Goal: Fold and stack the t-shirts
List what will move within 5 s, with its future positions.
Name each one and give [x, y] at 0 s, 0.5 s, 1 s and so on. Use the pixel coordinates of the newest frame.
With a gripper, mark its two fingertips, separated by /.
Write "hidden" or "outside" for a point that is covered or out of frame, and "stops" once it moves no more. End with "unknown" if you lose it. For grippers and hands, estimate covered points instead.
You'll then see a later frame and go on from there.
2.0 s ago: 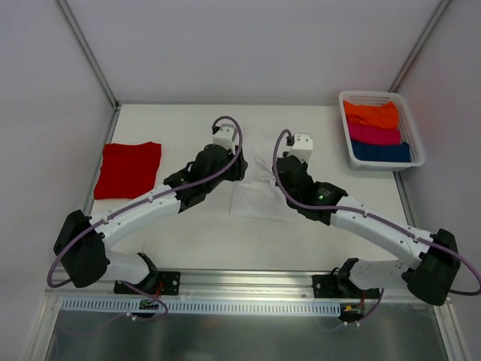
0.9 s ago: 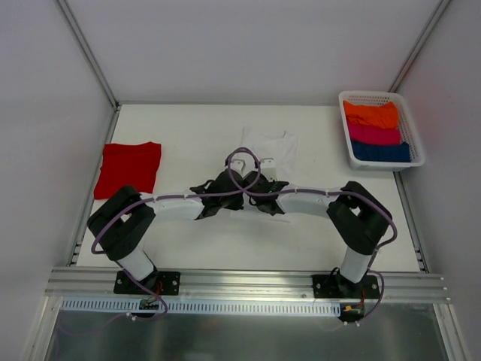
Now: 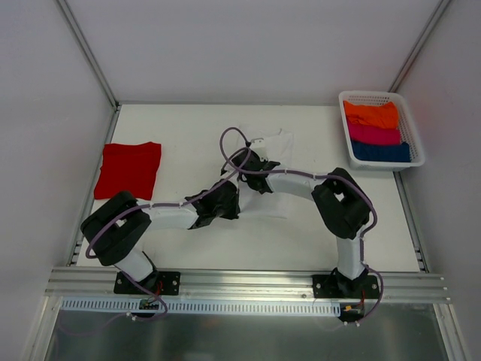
robot's left gripper: [239, 210]/[239, 210] [232, 216]/[233, 216] [221, 199]/[244, 203] [221, 191]/[245, 196] [215, 205]/[237, 210] [221, 208]/[240, 213] [222, 205]/[241, 209] [226, 206]/[240, 209] [229, 210]/[234, 211] [225, 205]/[241, 209] [222, 204]/[240, 207]
robot's right gripper: [262, 177]/[262, 177] [281, 135]/[281, 135] [276, 148]/[298, 147] [276, 186]/[298, 186] [278, 206]/[299, 208] [278, 213]/[299, 217] [265, 215]/[286, 218] [261, 213]/[282, 216] [271, 218]/[279, 219] [269, 219]/[286, 220] [275, 217]/[293, 218]

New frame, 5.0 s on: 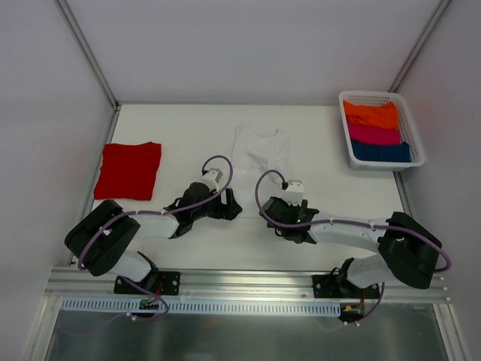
white t-shirt: [259, 174] [258, 172] [258, 171] [258, 171] [258, 170] [257, 168] [257, 168] [257, 168] [257, 168] [255, 172] [260, 186]
robot's left gripper: [223, 204]/[241, 207] [225, 202]/[242, 205] [227, 202]/[242, 205] [228, 202]/[243, 205] [226, 206]/[242, 208] [226, 206]/[241, 208] [228, 204]/[243, 206] [228, 204]/[244, 206] [230, 204]/[242, 206] [234, 209]/[234, 209] [223, 217]/[224, 217]
robot's right gripper: [274, 216]/[292, 218] [278, 211]/[295, 215] [276, 212]/[294, 215] [281, 211]/[299, 215] [276, 203]/[293, 208] [273, 202]/[288, 206] [279, 204]/[295, 209] [278, 200]/[294, 206] [277, 196]/[286, 200] [278, 201]/[278, 201] [286, 213]/[286, 213]

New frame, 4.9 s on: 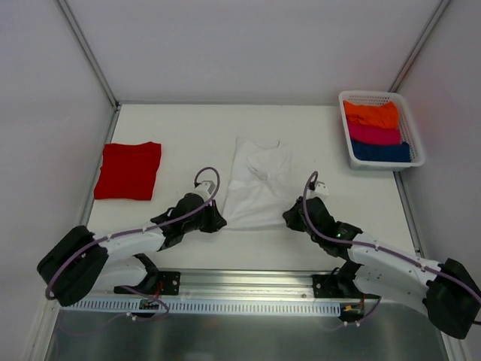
white t-shirt: [260, 187] [261, 181] [261, 164] [259, 143] [262, 126] stops
robot's left gripper: [224, 221]/[225, 221] [227, 196]/[228, 196] [234, 166]/[235, 166] [234, 135]/[234, 135] [239, 116]/[239, 116] [219, 112]/[241, 107] [211, 110]/[234, 104] [213, 103]/[236, 97] [226, 101]/[238, 97] [244, 104]/[245, 104] [252, 136]/[253, 136]
robot's right gripper: [284, 214]/[285, 214] [285, 206]/[285, 206] [286, 168]/[287, 168] [284, 145]/[284, 145] [280, 110]/[281, 110] [278, 104]/[297, 112] [278, 102]/[297, 110] [278, 97]/[296, 104] [283, 100]/[288, 102] [278, 109]/[278, 109] [276, 142]/[276, 142]

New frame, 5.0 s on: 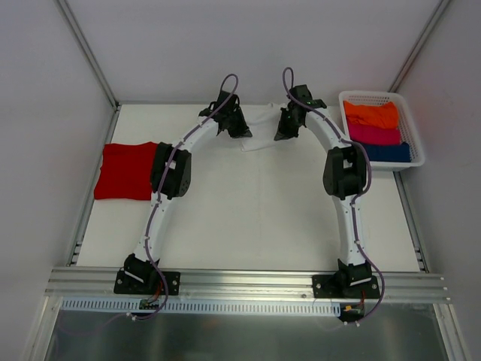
white t-shirt: [265, 128] [265, 128] [265, 128] [265, 128] [265, 128] [265, 131] [260, 141] [254, 155] [248, 170] stops
robot's left gripper: [251, 135]/[252, 135] [253, 147]/[253, 147] [246, 156]/[247, 156] [247, 149]/[247, 149] [250, 129]/[251, 129] [247, 150]/[247, 150] [240, 164]/[241, 164] [234, 185]/[234, 185] [234, 181]/[235, 181] [207, 159]/[234, 155] [210, 167]/[236, 164]
robot's right gripper: [276, 140]/[276, 140] [279, 151]/[279, 151] [279, 120]/[279, 120] [280, 143]/[280, 143] [276, 136]/[276, 136] [273, 129]/[273, 129] [275, 126]/[275, 126] [274, 154]/[274, 154] [270, 129]/[272, 129] [269, 135]/[273, 136] [270, 143]/[274, 144]

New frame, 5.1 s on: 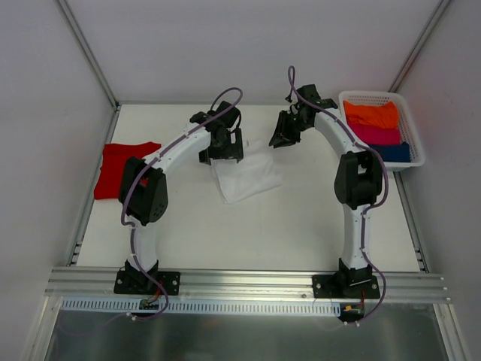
robot's left gripper: [211, 163]/[237, 161] [210, 159]/[235, 157] [215, 160]/[239, 158] [214, 159]/[238, 156] [214, 159]/[238, 156] [213, 161]/[237, 157] [216, 145]/[220, 144] [219, 147]/[221, 147] [239, 143]/[240, 143] [249, 159]/[249, 159] [240, 180]/[240, 180]
robot's right gripper: [270, 145]/[275, 147] [273, 151]/[277, 153] [273, 153]/[277, 155] [272, 146]/[276, 148] [269, 146]/[273, 149] [267, 147]/[271, 150] [262, 145]/[264, 146] [264, 145]/[268, 146] [262, 136]/[263, 136] [250, 158]/[250, 158] [259, 165]/[259, 165]

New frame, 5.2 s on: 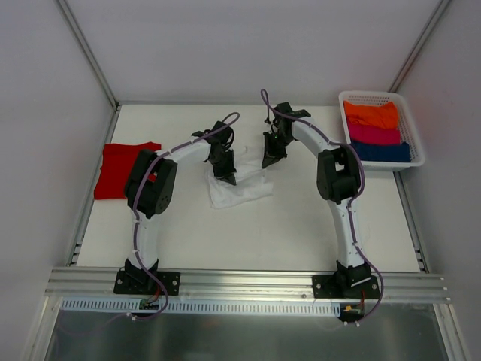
robot's left gripper: [234, 183]/[235, 183] [232, 177]/[232, 177] [234, 143]/[235, 143] [216, 156]/[217, 156] [208, 167]/[208, 167] [198, 160]/[215, 157] [183, 191]/[209, 184] [199, 207]/[220, 197] [201, 199]/[219, 189] [209, 187]/[224, 176] [206, 188]/[223, 177]
robot's right gripper: [264, 167]/[264, 167] [267, 168]/[267, 168] [267, 146]/[267, 146] [265, 149]/[265, 149] [265, 156]/[265, 156] [261, 156]/[265, 157] [265, 171]/[276, 175] [264, 170]/[274, 174] [263, 172]/[273, 177] [263, 173]/[273, 177] [260, 175]/[270, 180]

